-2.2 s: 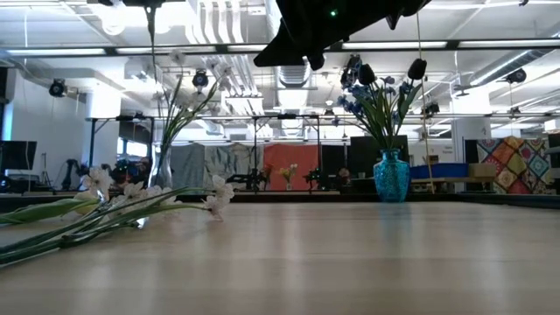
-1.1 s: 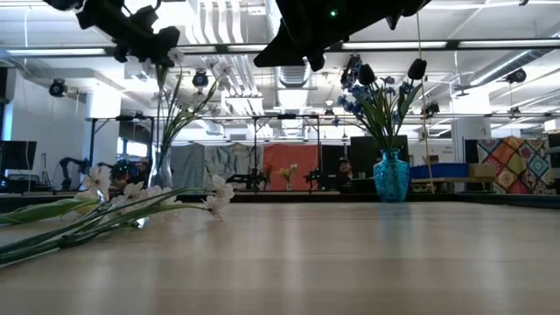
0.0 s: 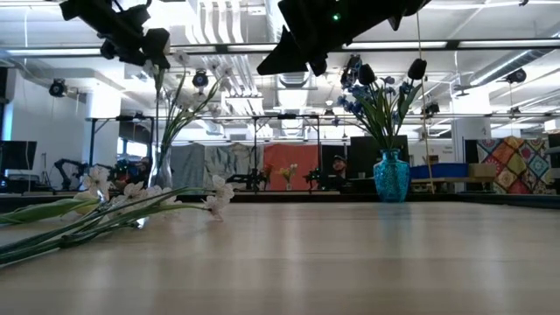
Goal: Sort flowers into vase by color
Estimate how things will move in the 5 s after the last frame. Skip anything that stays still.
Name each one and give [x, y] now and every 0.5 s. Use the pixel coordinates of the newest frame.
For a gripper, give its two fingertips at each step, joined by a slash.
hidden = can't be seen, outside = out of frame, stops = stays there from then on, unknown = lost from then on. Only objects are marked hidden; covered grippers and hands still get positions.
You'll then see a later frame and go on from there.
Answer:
white tulip: [158, 101] [159, 102] [161, 103] [162, 112] [160, 128] stops
robot's left gripper: [155, 68]/[167, 68] [153, 71]/[165, 72] [151, 72]/[165, 74] [155, 81]/[168, 83] [166, 83]/[168, 83] [173, 54]/[178, 53] [174, 22]/[174, 22] [170, 67]/[170, 67] [152, 107]/[152, 107] [98, 154]/[98, 154] [54, 182]/[57, 182]
robot's right gripper: [259, 72]/[259, 72] [259, 71]/[259, 72] [260, 74]/[261, 75] [260, 74]/[260, 74] [262, 77]/[262, 78] [263, 80]/[263, 80] [266, 92]/[267, 92] [284, 118]/[284, 118] [284, 119]/[284, 119] [286, 124]/[287, 124] [287, 128]/[287, 128]

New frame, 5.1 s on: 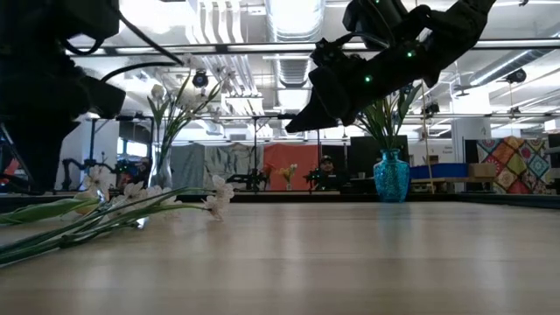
peach tulip: [42, 210] [40, 210] [67, 171] [114, 84] [119, 43] [119, 36] [135, 34] [140, 36] [142, 40] [143, 50] [150, 63]
robot's left gripper: [45, 188]/[48, 188] [23, 215]/[26, 219] [73, 178]/[73, 178] [150, 39]/[150, 39] [116, 11]/[116, 11] outside outside outside outside [140, 23]/[140, 23] [149, 32]/[149, 32]
robot's right gripper: [287, 131]/[287, 131] [287, 135]/[287, 135] [286, 134]/[286, 134] [284, 131]/[284, 131] [283, 128]/[283, 128] [280, 122]/[280, 122] [279, 120]/[279, 120] [270, 105]/[271, 105] [266, 90]/[267, 90] stops

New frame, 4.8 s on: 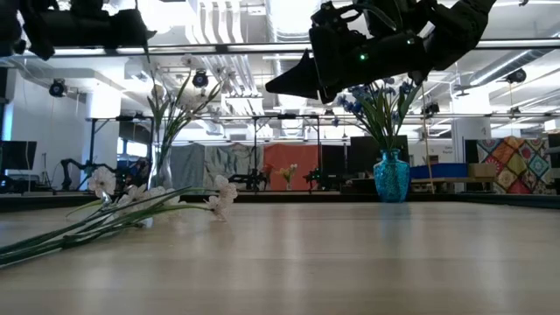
peach tulip: [147, 58] [156, 70] [157, 89] [158, 105] [161, 118] [161, 122] [161, 123] [161, 123] hidden [161, 123] hidden
bunch of white blossoms: [119, 215] [119, 215] [119, 215] [119, 215] [119, 215] [119, 215] [119, 215] [119, 215] [93, 214] [84, 217] [127, 215]
robot's left gripper: [146, 33]/[146, 33] [156, 44]/[156, 44] [160, 63]/[160, 63] [155, 82]/[160, 83] [148, 88]/[160, 89] [150, 79]/[159, 76] [163, 77]/[164, 74] [159, 74]/[160, 74] stops
robot's right gripper: [266, 89]/[266, 89] [266, 89]/[266, 89] [266, 89]/[266, 89] [266, 89]/[266, 89] [266, 89]/[266, 89] [267, 94]/[267, 94] [265, 97]/[265, 97] [203, 147]/[220, 161] [136, 200]/[178, 211] [112, 207]/[154, 215] [142, 209]/[143, 209]

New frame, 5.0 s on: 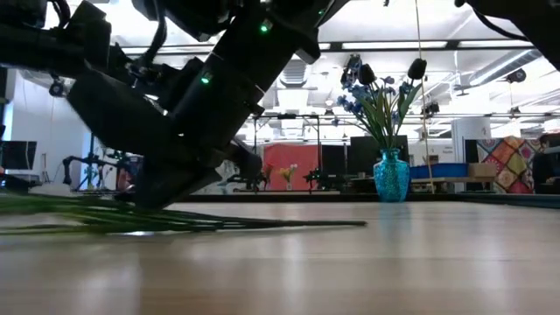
bunch of white blossoms: [127, 215] [140, 205] [140, 205] [149, 182] [164, 143] [179, 105] [216, 32] [190, 16] [165, 18] [169, 14] [173, 10]
robot's left gripper: [160, 77]/[160, 77] [159, 84]/[159, 84] [157, 73]/[157, 73] [158, 77]/[158, 77] [155, 68]/[155, 68] [139, 26]/[139, 26] [133, 29]/[133, 29] [150, 40]/[146, 35] [162, 41]/[157, 34] [181, 28]/[176, 21] [179, 25]/[173, 18]
robot's right gripper: [142, 209]/[143, 209] [191, 178]/[193, 177] [214, 194]/[224, 191] [218, 217]/[224, 215] [201, 208]/[201, 208] [213, 134]/[213, 134] [226, 32]/[226, 32] outside outside outside outside

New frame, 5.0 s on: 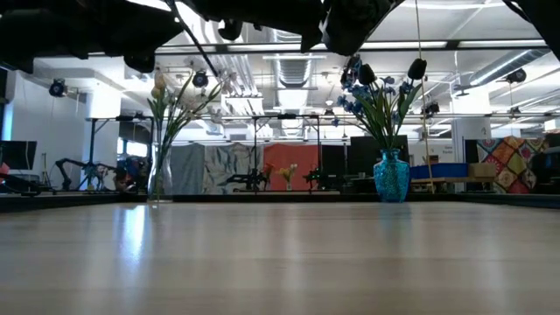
bunch of white blossoms: [173, 10] [173, 10] [178, 7] [179, 7] [180, 7] [182, 9] [184, 16] [178, 22] [167, 34] [162, 45] [167, 62]
robot's left gripper: [179, 25]/[173, 18] [171, 18]/[163, 10] [175, 12]/[168, 4] outside outside outside [199, 22]/[199, 22] [191, 37]/[191, 37] [176, 61]/[176, 61] [164, 76]/[164, 76] [170, 88]/[170, 88]
robot's right gripper: outside outside outside outside outside outside outside [209, 10]/[212, 11] [246, 76]/[246, 76] [247, 72]/[247, 72] [247, 70]/[247, 70]

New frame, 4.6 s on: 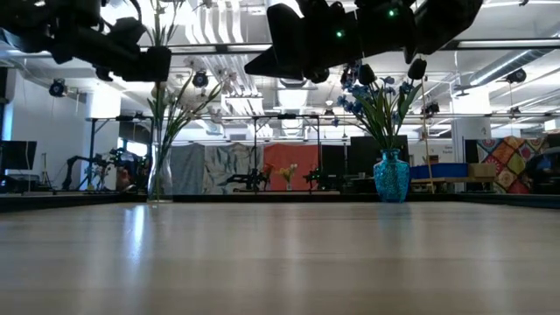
bunch of white blossoms: [161, 47] [169, 66] [171, 76] [171, 87] [168, 91] [165, 91] [163, 90] [161, 88] [160, 89] [163, 97] [165, 104]
robot's left gripper: [165, 78]/[165, 78] [171, 91]/[171, 91] [172, 100]/[172, 100] [167, 104]/[173, 105] [160, 96]/[169, 97] [157, 109]/[166, 111] [147, 93]/[161, 97] [139, 75]/[154, 79] [141, 59]/[156, 62] [147, 82]/[154, 85] [132, 94]/[145, 101]

